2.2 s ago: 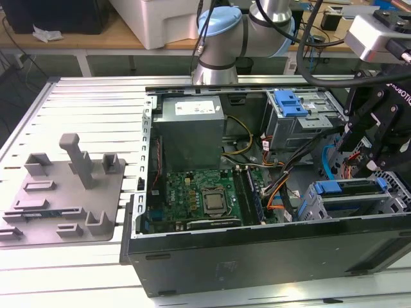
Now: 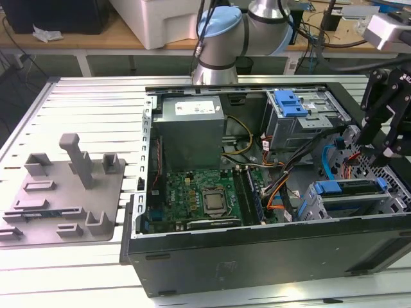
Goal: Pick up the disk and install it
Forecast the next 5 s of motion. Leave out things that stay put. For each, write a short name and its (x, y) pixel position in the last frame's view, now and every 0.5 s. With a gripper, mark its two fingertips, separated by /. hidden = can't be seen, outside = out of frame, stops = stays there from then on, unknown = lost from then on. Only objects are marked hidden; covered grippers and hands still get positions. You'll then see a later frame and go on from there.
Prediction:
gripper: (361, 145)/(375, 165) (371, 144)/(383, 163) (373, 144)/(384, 163) (376, 144)/(386, 162) (376, 145)/(388, 162) (369, 134)/(379, 149) (367, 132)/(378, 145) (368, 132)/(380, 143) stops

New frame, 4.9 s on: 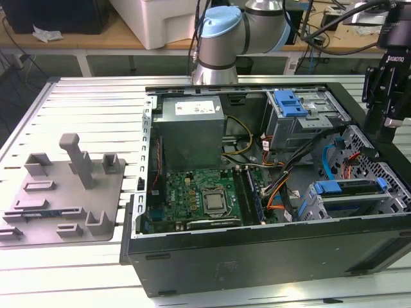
gripper: (371, 134)/(383, 142) (367, 133)/(380, 141) (368, 135)/(381, 143) (367, 136)/(380, 144) (368, 138)/(381, 144) (366, 141)/(380, 147) (366, 142)/(379, 149) stops

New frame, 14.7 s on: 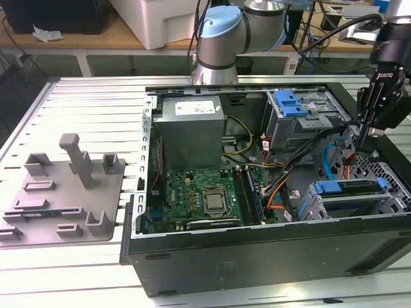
gripper: (364, 149)/(366, 151) (366, 150)/(368, 151) (365, 150)/(368, 152) (360, 153)/(363, 154) (361, 154)/(364, 156) (361, 155)/(363, 157) (361, 155)/(363, 157) (360, 154)/(365, 157) (364, 155)/(368, 158) stops

